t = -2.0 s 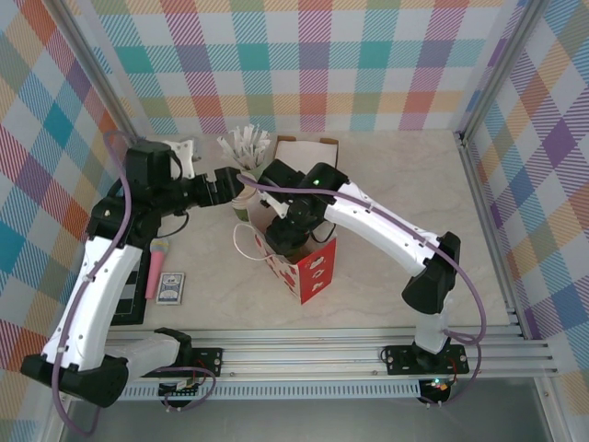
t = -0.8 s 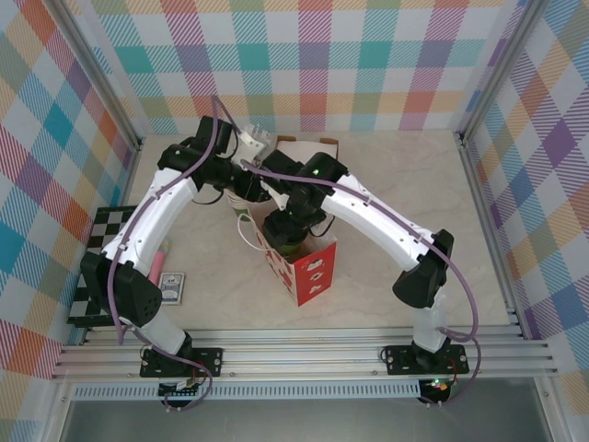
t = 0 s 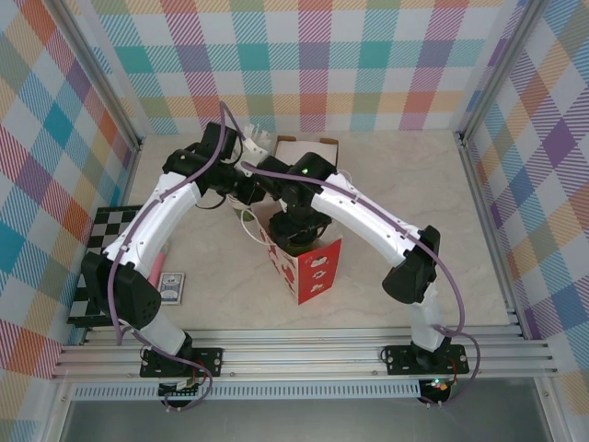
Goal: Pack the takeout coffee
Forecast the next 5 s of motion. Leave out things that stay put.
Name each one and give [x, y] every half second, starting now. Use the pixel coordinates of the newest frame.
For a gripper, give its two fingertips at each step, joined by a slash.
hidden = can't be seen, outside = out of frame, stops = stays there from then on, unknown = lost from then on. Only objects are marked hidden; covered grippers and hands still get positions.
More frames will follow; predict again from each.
robot's right gripper: [287, 240]/[313, 227] [278, 245]/[305, 232] [292, 248]/[319, 235] [290, 252]/[317, 240] [288, 252]/[315, 239] [291, 254]/[316, 242] stops

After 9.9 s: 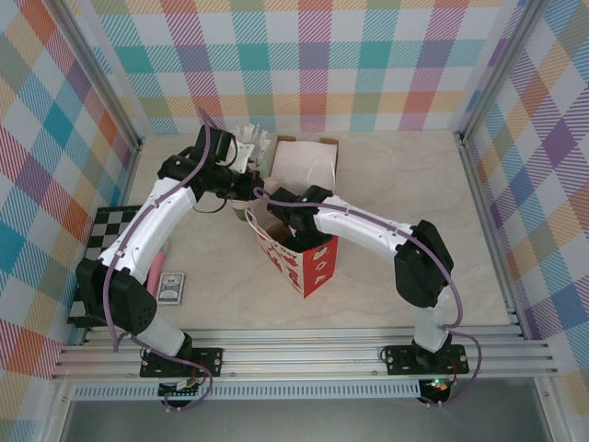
robot's right gripper: [295, 264]/[320, 252] [296, 264]/[320, 252] [296, 264]/[320, 252] [297, 266]/[321, 254] [297, 267]/[321, 255] [297, 269]/[321, 257] [295, 266]/[319, 254] [295, 261]/[320, 248] [291, 259]/[322, 244] [289, 255]/[320, 240] [286, 247]/[317, 232]

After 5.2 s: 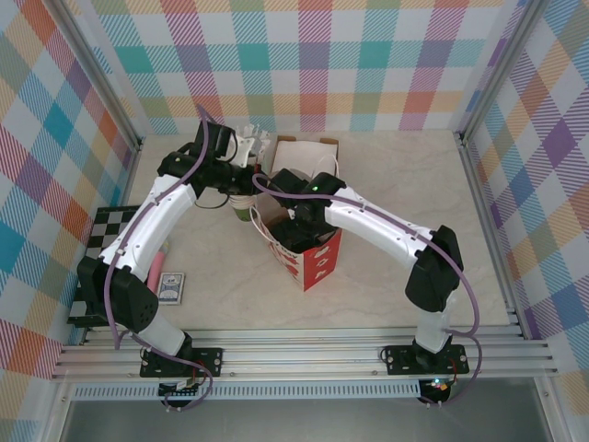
red and white paper bag: [298, 232] [298, 232] [298, 231] [298, 230] [297, 229] [297, 225] [296, 225] [300, 220] [320, 203] [346, 187] [355, 186]
green coffee cup with black lid: hidden hidden hidden hidden [306, 249] [306, 246] [306, 246] [318, 235] [340, 215] hidden hidden
brown cardboard cup carrier: [294, 242] [294, 242] [294, 242] [295, 242] [296, 241] [295, 237] [294, 237] [301, 233] hidden hidden hidden
robot's left gripper: [268, 185]/[268, 185] [268, 186]/[268, 186] [268, 186]/[268, 186] [267, 185]/[267, 185] [264, 185]/[265, 185] [264, 182]/[264, 182] [264, 181]/[264, 181] [255, 187]/[271, 185] [225, 174]/[257, 169] [221, 156]/[248, 150] [231, 149]/[248, 148]
robot's right gripper: [285, 245]/[317, 230] [284, 240]/[316, 224] [284, 239]/[316, 223] [283, 235]/[315, 218] [275, 186]/[311, 175] [322, 204]/[353, 210] [322, 225]/[337, 230] [336, 215]/[336, 215] [368, 182]/[369, 182] [388, 166]/[389, 166] [399, 162]/[399, 162]

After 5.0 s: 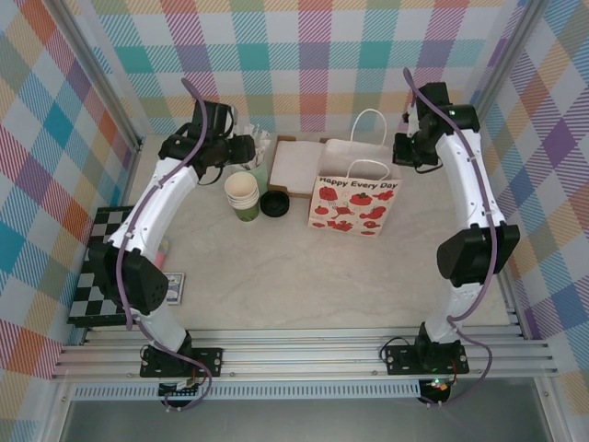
red and white paper bag: [355, 186] [351, 184] [341, 188] [330, 192] [321, 194] [320, 195] [320, 196] [313, 200] [296, 209] [280, 219] [265, 224]
paper-wrapped straw: [244, 154] [244, 154] [240, 162] [257, 160] [274, 156] hidden hidden hidden hidden hidden hidden
robot's left gripper: [231, 149]/[248, 148] [241, 149]/[241, 149] [229, 143]/[230, 143] [226, 135]/[226, 135] [253, 146]/[253, 145] [282, 166]/[282, 166] [286, 170]/[317, 179] [261, 166]/[283, 168] [267, 181]/[268, 181] [234, 204]/[234, 204] [209, 208]/[209, 208]
robot's right gripper: [399, 162]/[400, 162] [387, 154]/[388, 154] [377, 159]/[379, 159] [360, 165]/[362, 165] [359, 167]/[362, 167] [356, 168]/[359, 168] [353, 171]/[355, 171] [351, 175]/[352, 175] [346, 185]/[348, 185] [318, 194]/[325, 195] [328, 151]/[355, 156]

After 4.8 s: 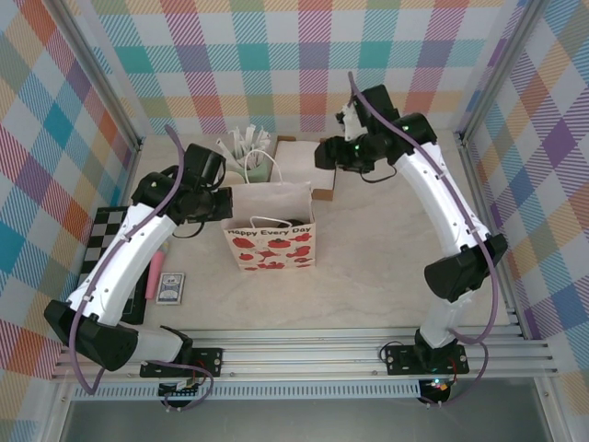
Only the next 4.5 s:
red and white paper bag: [270, 225] [259, 223] [248, 222] [252, 220] [255, 219] [259, 218] [260, 217] [260, 217] [264, 217] [272, 216]
green coffee cup with black lid: [291, 237] [281, 235] [271, 233] [275, 232] [278, 231] [281, 230] [283, 229] [283, 229] [286, 229] [294, 228]
white napkin: [303, 167] [303, 167] [303, 167] [303, 167] [307, 170] [314, 174] [317, 175] [317, 175] [318, 163] [321, 134]
cardboard napkin tray: [304, 168] [304, 168] [304, 168] [304, 168] [307, 171] [314, 175] stops
robot's left gripper: [221, 208]/[222, 208] [193, 211]/[193, 211] [196, 208]/[197, 208] [203, 207]/[203, 207] [206, 207]/[206, 207] [212, 206]/[212, 206] [213, 207]/[214, 206] [213, 206]/[214, 206] [215, 207]/[215, 206] [228, 203]/[228, 203]
robot's right gripper: [319, 163]/[339, 165] [310, 157]/[339, 162] [305, 169]/[327, 172] [312, 175]/[323, 176] [323, 179]/[328, 179] [339, 178]/[351, 177] [314, 187]/[339, 185] [318, 187]/[335, 184] [326, 186]/[330, 185] [340, 145]/[340, 145]

